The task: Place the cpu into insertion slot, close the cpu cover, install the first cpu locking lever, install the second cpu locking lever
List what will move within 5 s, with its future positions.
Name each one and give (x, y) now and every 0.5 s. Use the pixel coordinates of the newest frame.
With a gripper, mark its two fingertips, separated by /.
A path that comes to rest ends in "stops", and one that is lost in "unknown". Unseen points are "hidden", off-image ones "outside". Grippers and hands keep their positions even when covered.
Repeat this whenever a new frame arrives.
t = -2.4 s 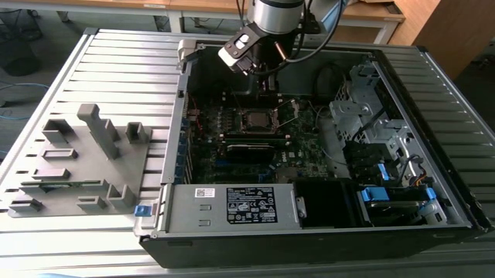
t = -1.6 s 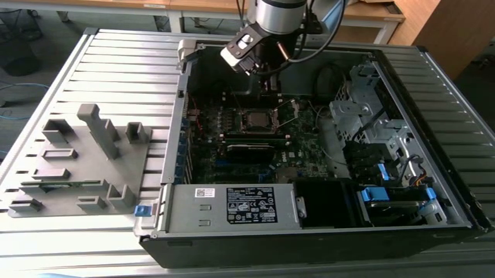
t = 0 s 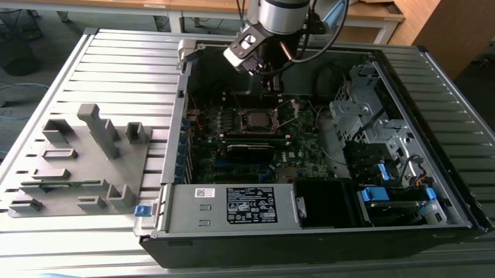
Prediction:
gripper: (267, 100)/(267, 100) (268, 100)/(268, 100) (269, 100)/(269, 100) (269, 100)/(269, 100) (270, 100)/(270, 100) (274, 100)/(274, 99) (277, 99)/(277, 99) (281, 99)/(281, 99) (285, 99)/(285, 99) (289, 99)/(289, 99) (293, 99)/(292, 99)

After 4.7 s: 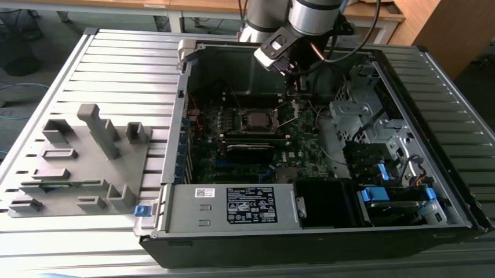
gripper: (290, 99)/(290, 99) (294, 99)/(294, 99) (297, 99)/(297, 99) (299, 99)/(299, 98) (299, 99)/(299, 98) (299, 99)/(299, 99) (303, 99)/(303, 98) (308, 98)/(308, 98) (310, 98)/(310, 98) (310, 100)/(310, 100) (309, 103)/(309, 103)

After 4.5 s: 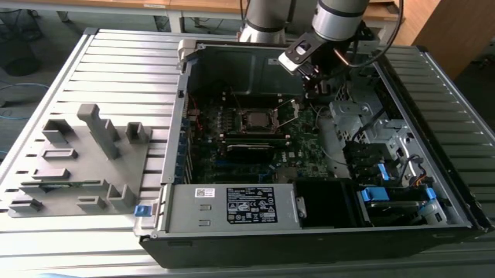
metal CPU socket cover: (287, 114) (287, 114) (287, 114) (287, 114) (287, 114) (287, 114) (287, 114) (285, 112) (281, 110) (275, 112) (267, 116)
gripper: (310, 100)/(310, 100) (309, 103)/(309, 103) (308, 106)/(308, 106) (308, 108)/(308, 107) (308, 108)/(308, 108) (308, 108)/(308, 108) (307, 108)/(307, 108) (303, 108)/(303, 108) (296, 108)/(296, 108) (287, 108)/(287, 108) (278, 108)/(278, 108)

